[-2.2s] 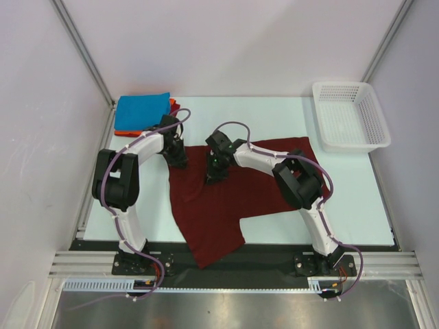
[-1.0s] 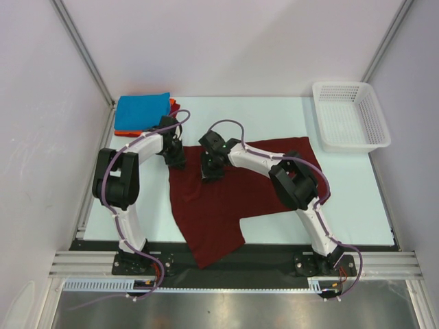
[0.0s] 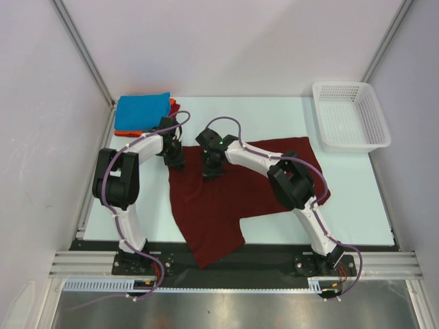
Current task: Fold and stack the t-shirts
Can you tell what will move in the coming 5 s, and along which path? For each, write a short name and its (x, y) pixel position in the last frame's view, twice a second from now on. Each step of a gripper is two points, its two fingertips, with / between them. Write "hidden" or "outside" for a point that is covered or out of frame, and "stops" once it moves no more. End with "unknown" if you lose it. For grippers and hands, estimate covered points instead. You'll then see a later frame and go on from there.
robot's left gripper: (181, 169)/(183, 169) (180, 170)/(182, 169) (179, 168)/(181, 168) (178, 166)/(180, 166) (179, 161)/(186, 159) (183, 165)/(189, 162) (176, 164)/(182, 160) (159, 160)/(174, 152) (179, 204)/(187, 202) (186, 196)/(197, 194) (177, 173)/(185, 170)
robot's right gripper: (206, 180)/(206, 180) (213, 182)/(213, 182) (217, 190)/(217, 190) (225, 188)/(226, 188) (239, 168)/(247, 168) (275, 150)/(285, 153) (286, 148)/(296, 150) (288, 146)/(302, 149) (290, 175)/(304, 178) (292, 157)/(302, 160) (292, 135)/(298, 137)

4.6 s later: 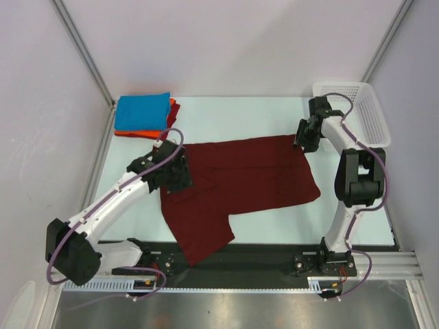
robot's left gripper: (183, 188)/(193, 185) (177, 165)/(184, 162) (180, 162)/(187, 159) (179, 164)/(186, 161) (179, 167)/(186, 164) (179, 168)/(186, 165) (178, 172)/(185, 169) stops
robot's right gripper: (294, 149)/(302, 152) (292, 131)/(298, 132) (294, 137)/(300, 139) (294, 139)/(300, 141) stops

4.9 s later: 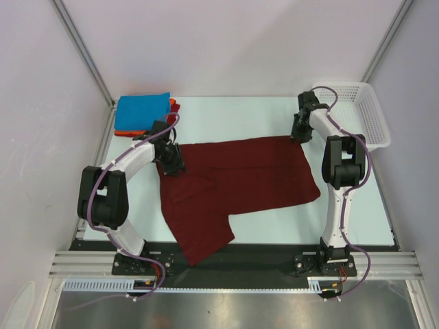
robot's right gripper: (294, 142)/(299, 143) (296, 142)/(300, 143) (296, 142)/(300, 143) (296, 143)/(299, 143) (297, 143)/(297, 143) (297, 130)/(297, 130) (295, 137)/(300, 138) (301, 148)/(305, 149) (298, 149)/(302, 150) (293, 153)/(300, 156) (296, 153)/(300, 156)

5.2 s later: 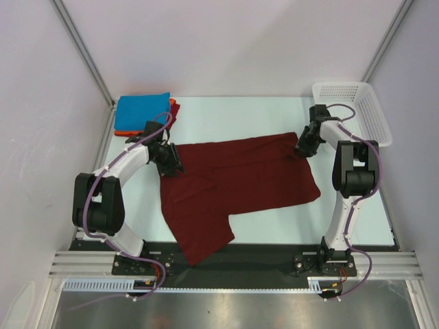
robot's left gripper: (178, 175)/(184, 172) (176, 174)/(183, 171) (176, 175)/(183, 171) (176, 175)/(183, 171) (177, 184)/(186, 180) (180, 225)/(194, 220) (185, 255)/(197, 252) (184, 260)/(194, 256) (187, 261)/(194, 259) (190, 252)/(190, 252) (188, 218)/(188, 218)
robot's right gripper: (296, 154)/(301, 157) (296, 156)/(296, 156) (299, 154)/(299, 154) (302, 158)/(302, 158) (297, 157)/(306, 159) (292, 174)/(303, 176) (289, 176)/(300, 178) (289, 176)/(299, 177) (289, 176)/(300, 177) (302, 176)/(309, 179) (320, 197)/(323, 199)

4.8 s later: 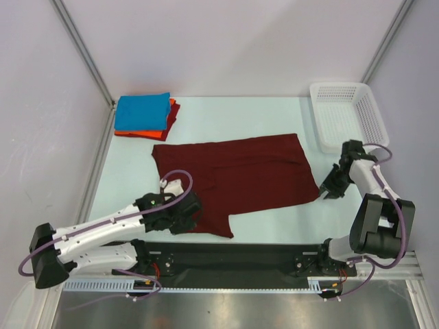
dark red t-shirt: (228, 181) (229, 180) (229, 178) (230, 178) (230, 178) (230, 178) (231, 178) (233, 175) (232, 168) (230, 165) (229, 161)
robot's left gripper: (190, 227)/(190, 227) (187, 209)/(187, 209) (187, 205)/(187, 205) (186, 204)/(186, 204) (184, 202)/(184, 202) (183, 201)/(183, 201) (182, 201)/(182, 201) (179, 191)/(179, 191) (187, 157)/(187, 157) (182, 143)/(182, 143) (183, 135)/(183, 135)
robot's right gripper: (320, 194)/(324, 197) (315, 195)/(317, 196) (311, 186)/(315, 189) (314, 191)/(318, 193) (315, 194)/(320, 198) (319, 195)/(324, 200) (318, 198)/(321, 200) (316, 199)/(316, 199) (320, 177)/(320, 177) (317, 172)/(317, 172) (317, 169)/(317, 169)

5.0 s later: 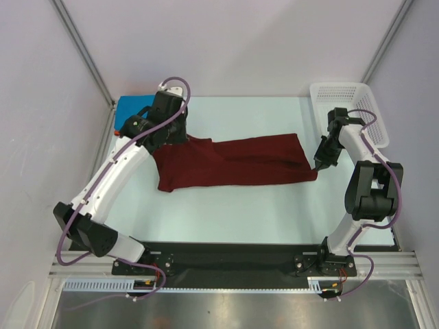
dark red t-shirt: (229, 162) (226, 157) (231, 163) (219, 141) (208, 126) (194, 132) (206, 124) (216, 66) (222, 60) (223, 114) (225, 159)
robot's left gripper: (182, 136)/(182, 136) (182, 126)/(182, 126) (178, 154)/(178, 154) (170, 115)/(170, 115) (127, 68)/(127, 68) (50, 49)/(50, 49) outside outside (112, 5)/(112, 5) (150, 148)/(150, 148) (151, 197)/(151, 197)
robot's right gripper: (317, 170)/(317, 170) (318, 169)/(318, 169) (317, 168)/(317, 168) (317, 146)/(317, 146) (335, 92)/(335, 92) (356, 77)/(356, 77) (334, 55)/(334, 55) (331, 37)/(331, 37) (327, 77)/(327, 77) (314, 159)/(314, 159) (311, 206)/(311, 206)

